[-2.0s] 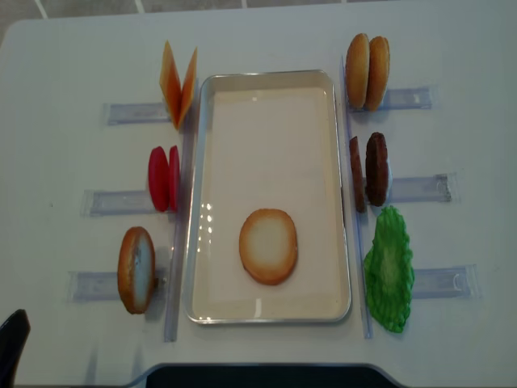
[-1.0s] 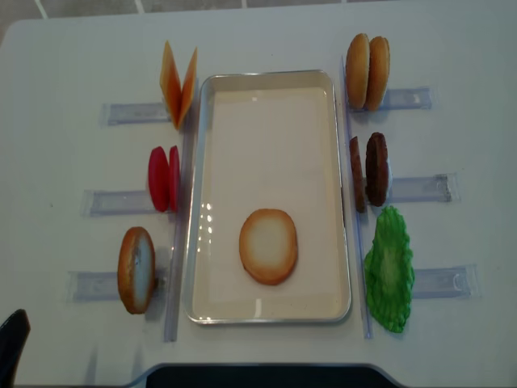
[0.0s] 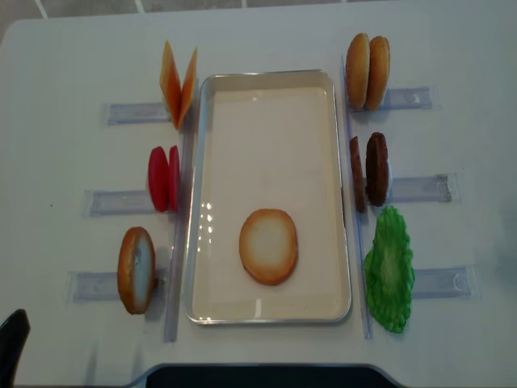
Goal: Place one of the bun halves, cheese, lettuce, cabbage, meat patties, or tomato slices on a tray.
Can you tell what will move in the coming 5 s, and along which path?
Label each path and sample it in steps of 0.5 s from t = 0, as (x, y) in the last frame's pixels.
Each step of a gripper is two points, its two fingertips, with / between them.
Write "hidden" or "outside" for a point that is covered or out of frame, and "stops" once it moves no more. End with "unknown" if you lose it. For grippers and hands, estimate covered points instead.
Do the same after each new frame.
green lettuce leaf: (395, 264) (395, 264) (395, 264) (395, 264) (395, 264) (396, 264) (399, 264) (394, 222) (338, 208) (304, 209) (250, 218)
right gripper: outside outside outside outside (394, 251)/(426, 253) (403, 258)/(417, 259) (411, 259)/(419, 260) (403, 211)/(410, 212) (352, 192)/(360, 194) (313, 195)/(319, 198) (254, 205)/(260, 207)

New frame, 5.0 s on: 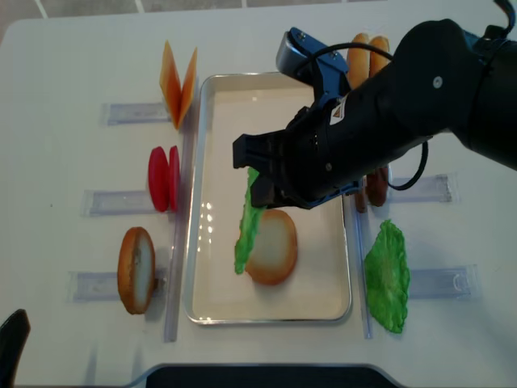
green lettuce leaf: (250, 218) (249, 214) (247, 209) (244, 210) (242, 217) (239, 225) (247, 233) (255, 239) (263, 241) (268, 242) (269, 242)
right gripper: (254, 205)/(260, 207) (253, 201)/(259, 204) (252, 198)/(258, 201) (250, 199)/(256, 203) (249, 207)/(254, 211) (247, 215)/(252, 218) (258, 221)/(264, 223) (268, 225)/(274, 226) (273, 226)/(292, 227) (286, 224)/(318, 224) (307, 216)/(342, 214)

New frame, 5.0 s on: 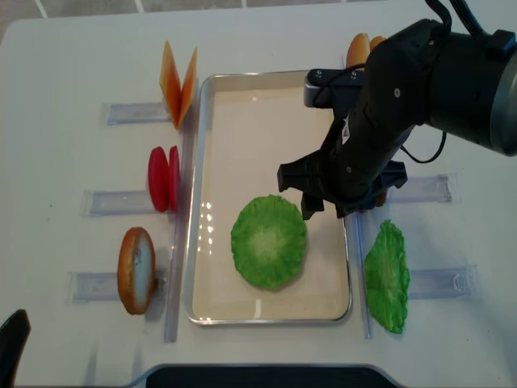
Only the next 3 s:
right gripper: (305, 219)/(340, 217) (328, 178)/(368, 175) (391, 100)/(429, 98) (476, 65)/(515, 68) outside outside outside

